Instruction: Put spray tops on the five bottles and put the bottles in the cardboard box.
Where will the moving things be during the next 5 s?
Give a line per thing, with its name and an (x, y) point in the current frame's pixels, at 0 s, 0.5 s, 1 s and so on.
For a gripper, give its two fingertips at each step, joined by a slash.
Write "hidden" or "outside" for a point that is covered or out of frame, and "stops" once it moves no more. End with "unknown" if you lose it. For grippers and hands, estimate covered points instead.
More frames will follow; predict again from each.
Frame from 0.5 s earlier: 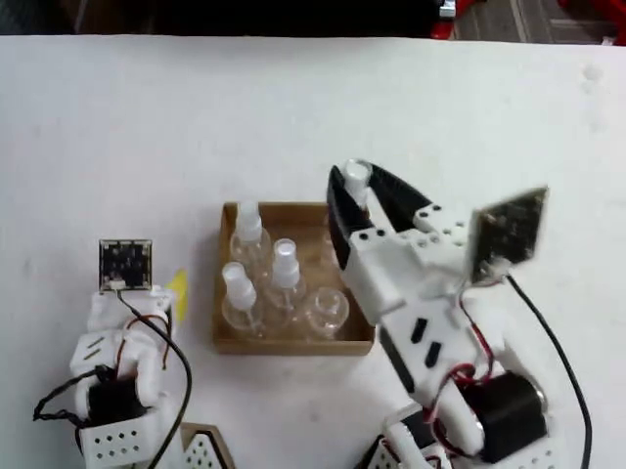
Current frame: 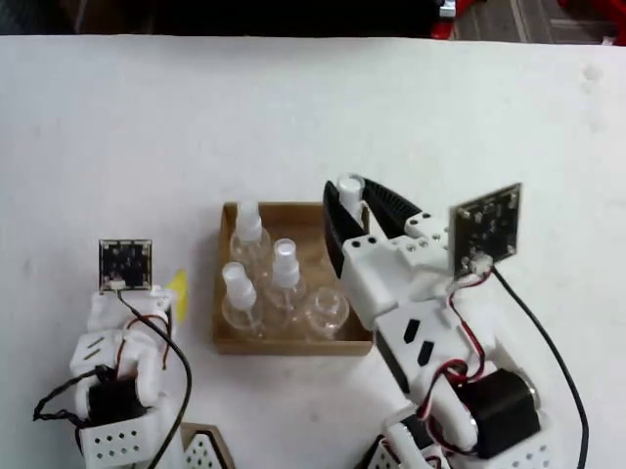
white spray top: (350, 199) (343, 216) (336, 234) (330, 249) (330, 258) (330, 266) (330, 269) (332, 259) (334, 263) (337, 271) (342, 277)
right gripper: (329, 180)/(353, 175) (321, 198)/(344, 190) (313, 217)/(335, 205) (306, 233)/(328, 219) (306, 242)/(328, 227) (306, 252)/(328, 235) (307, 253)/(329, 239) (311, 242)/(335, 233) (315, 246)/(338, 238) (318, 255)/(341, 245) (320, 260)/(345, 246)

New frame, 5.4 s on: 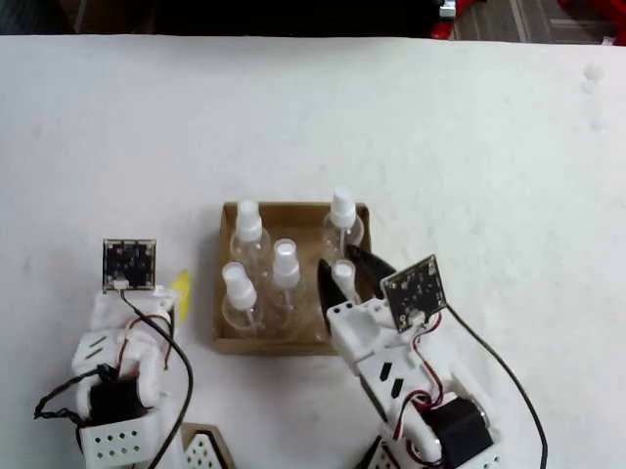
left gripper: (138, 268)/(187, 270) (122, 252)/(156, 254) (106, 237)/(125, 238) (99, 228)/(106, 228) (128, 244)/(134, 245) (165, 275)/(173, 276) (175, 301)/(183, 303) (176, 307)/(184, 309) stops
right gripper: (322, 259)/(346, 244) (366, 254)/(386, 244) (411, 249)/(425, 244) (445, 251)/(456, 249) (439, 282)/(450, 280) (433, 249)/(442, 250) (420, 281)/(429, 282) (414, 320)/(424, 321) stops

